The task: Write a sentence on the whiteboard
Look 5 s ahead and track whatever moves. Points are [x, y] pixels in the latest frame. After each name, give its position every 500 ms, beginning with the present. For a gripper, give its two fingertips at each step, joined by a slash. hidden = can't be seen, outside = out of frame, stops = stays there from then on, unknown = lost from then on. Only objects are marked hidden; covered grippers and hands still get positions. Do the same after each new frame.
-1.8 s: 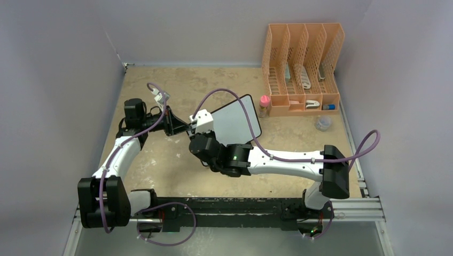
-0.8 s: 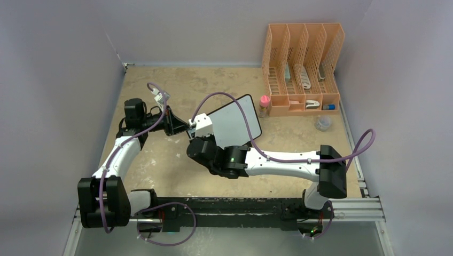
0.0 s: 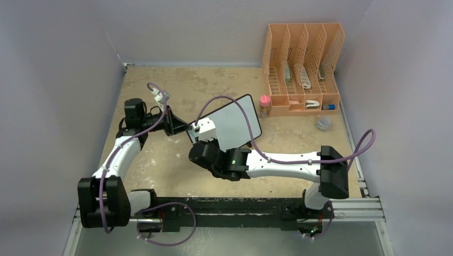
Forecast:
robot's right gripper: [202, 146]/[204, 145] [200, 143]/[202, 142] [199, 143]/[201, 143] [199, 144]/[201, 143] [201, 143]/[203, 142] [204, 142]/[206, 141] [205, 142]/[207, 141] [210, 139]/[212, 138] stops

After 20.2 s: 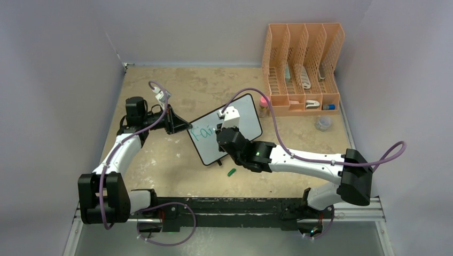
green marker: [219, 132] [220, 130] [220, 129] [219, 129] [218, 129] [219, 131] [221, 133] [222, 133] [221, 131] [221, 125] [220, 123]
robot's right gripper: [219, 133]/[221, 133] [221, 132]/[223, 132] [220, 131]/[222, 130] [219, 131]/[220, 130] [218, 131]/[220, 130] [220, 133]/[222, 132] [222, 137]/[224, 137] [223, 137]/[224, 136] [223, 135]/[225, 134] [220, 125]/[222, 124] [220, 123]/[222, 123]

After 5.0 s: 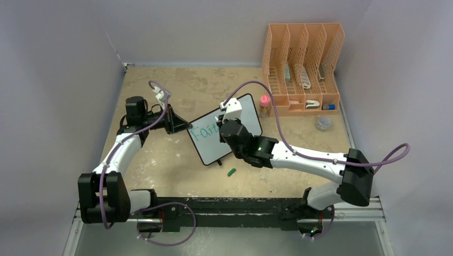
green marker: [220, 122] [222, 125] [223, 128] [225, 129] [224, 126] [224, 124] [224, 123] [225, 123] [226, 124] stops
robot's right gripper: [220, 123]/[222, 122] [222, 128]/[224, 127] [224, 133]/[226, 132] [225, 135]/[227, 134] [225, 129]/[227, 129] [223, 127]/[225, 127] [224, 127]/[226, 126] [225, 125]/[227, 125] [225, 126]/[227, 125] [228, 130]/[230, 130] [230, 129]/[232, 128]

